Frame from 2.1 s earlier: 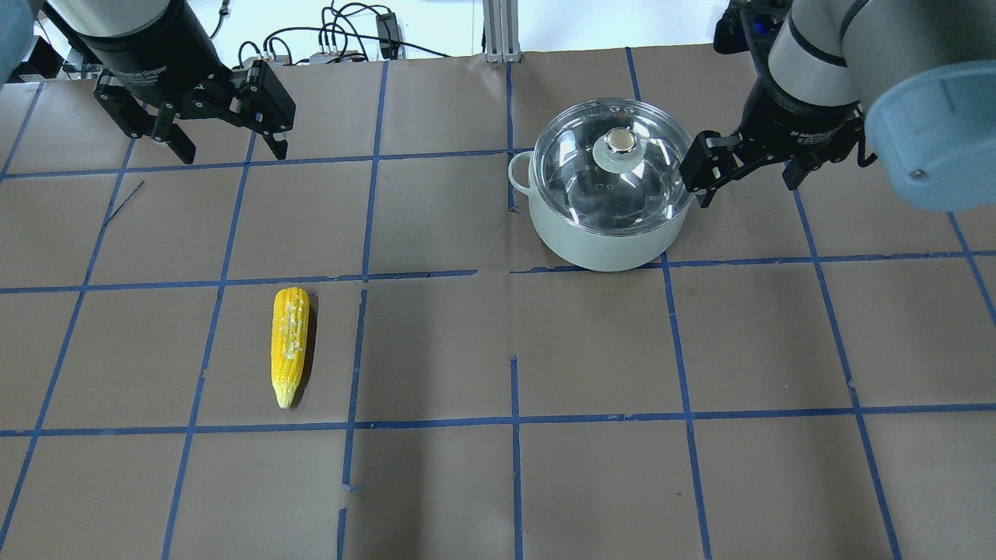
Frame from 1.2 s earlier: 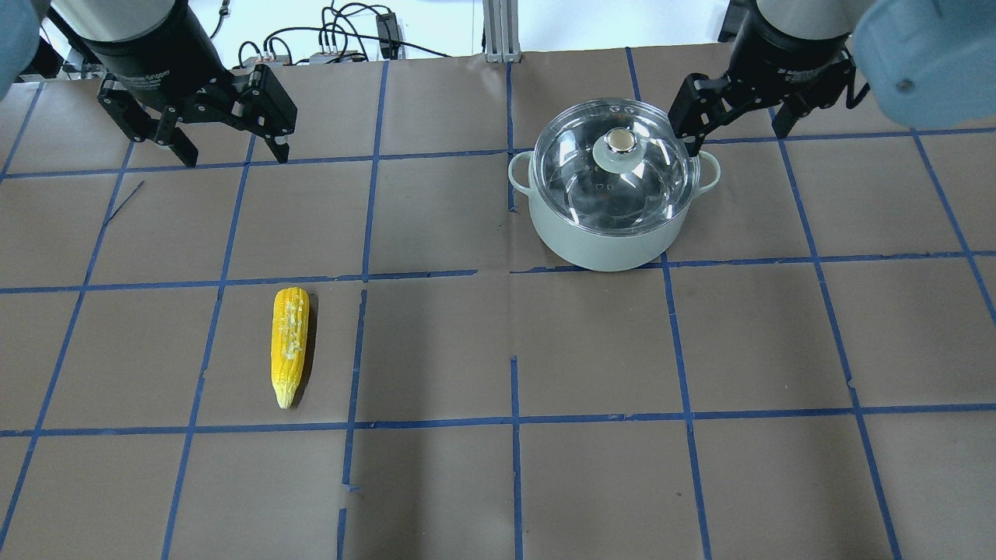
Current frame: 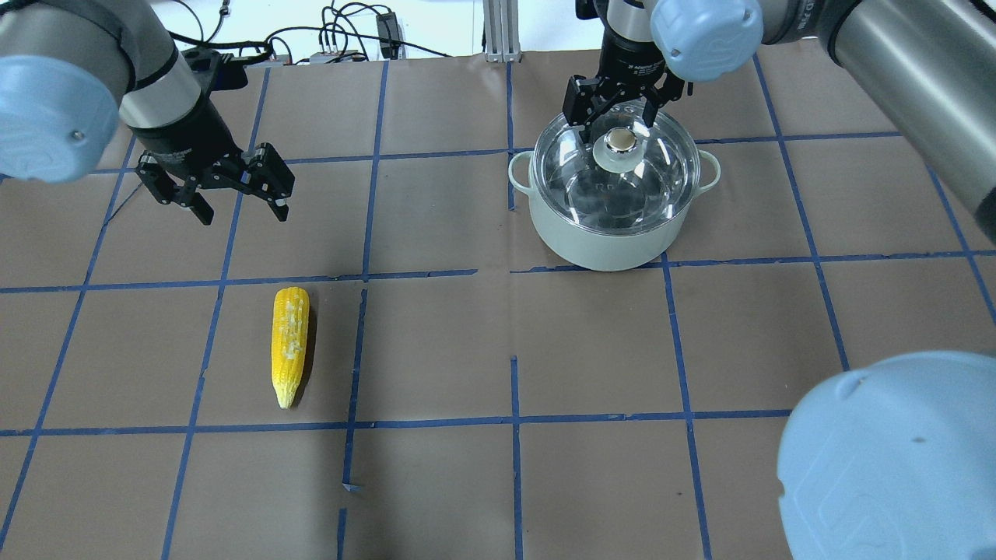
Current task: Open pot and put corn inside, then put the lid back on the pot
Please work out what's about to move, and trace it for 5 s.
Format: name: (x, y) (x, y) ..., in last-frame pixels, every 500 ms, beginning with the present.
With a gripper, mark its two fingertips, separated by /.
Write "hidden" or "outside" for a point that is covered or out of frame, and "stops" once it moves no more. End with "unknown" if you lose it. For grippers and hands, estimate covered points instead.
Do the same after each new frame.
yellow corn cob: (289, 345) (289, 345) (289, 345) (289, 345) (294, 338) (331, 283) (411, 241) (507, 203) (579, 176) (591, 178) (606, 181)
glass pot lid: (613, 165) (613, 165) (614, 165) (628, 162) (653, 163) (740, 191) (768, 212) (776, 232) (786, 246) (795, 245) (797, 238)
robot's left gripper: (213, 220)/(282, 217) (231, 269)/(293, 267) (246, 320)/(303, 317) (261, 331)/(314, 330) (279, 330)/(303, 330) (314, 273)/(329, 271) (415, 203)/(431, 202) (520, 165)/(535, 165) (571, 148)/(586, 149) (571, 146)/(594, 146) (539, 131)/(600, 130)
robot's right gripper: (586, 139)/(644, 125) (588, 151)/(641, 139) (597, 158)/(634, 149) (613, 149)/(645, 141) (666, 137)/(705, 129) (738, 169)/(781, 163) (750, 191)/(794, 185) (761, 204)/(806, 196) (763, 229)/(808, 221) (774, 225)/(820, 216) (774, 225)/(819, 216)

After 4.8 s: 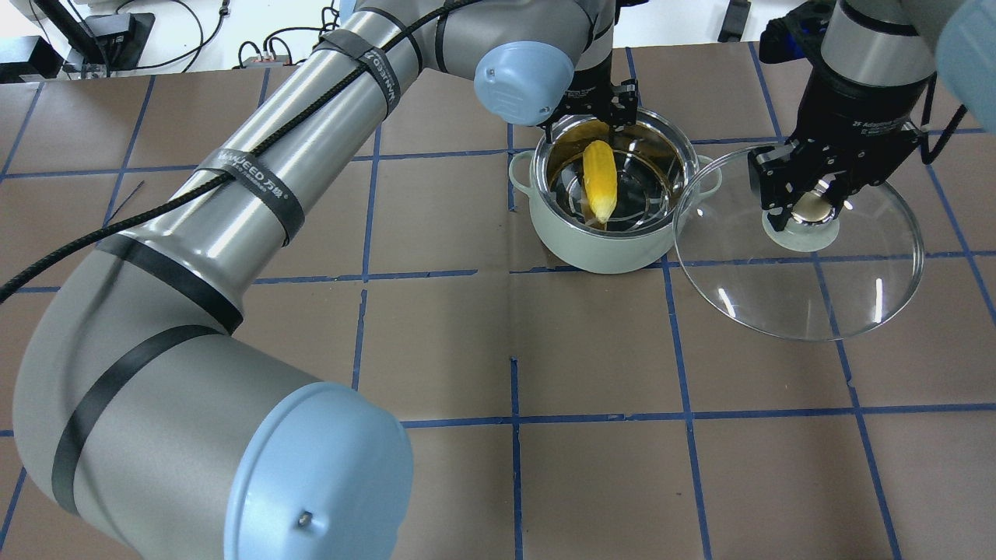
yellow corn cob: (599, 180) (620, 183) stops
glass pot lid: (800, 243) (791, 229) (734, 192) (670, 152) (639, 146) (623, 155) (614, 162) stops
robot's left gripper: (551, 136)/(604, 136) (489, 128)/(550, 130) (319, 152)/(386, 153) (214, 186)/(292, 181) (218, 186)/(295, 182) (216, 178)/(293, 175) (215, 182)/(292, 178) stops
robot's right gripper: (775, 225)/(821, 216) (771, 216)/(816, 207) (704, 147)/(746, 139) (647, 121)/(683, 113) (622, 130)/(654, 124) (604, 140)/(635, 134) (601, 149)/(632, 143) (601, 153)/(631, 146) (601, 152)/(631, 146) (602, 151)/(632, 144) (595, 147)/(641, 137)

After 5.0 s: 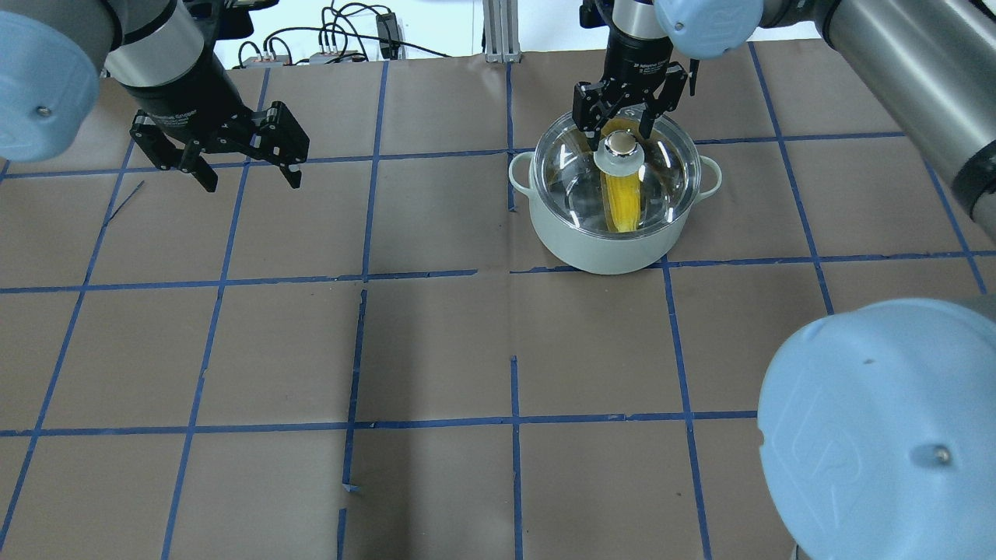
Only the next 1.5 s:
robot's right gripper: (595, 147)/(640, 137) (607, 126)/(662, 114) (677, 155)/(753, 139) (703, 206)/(782, 191)

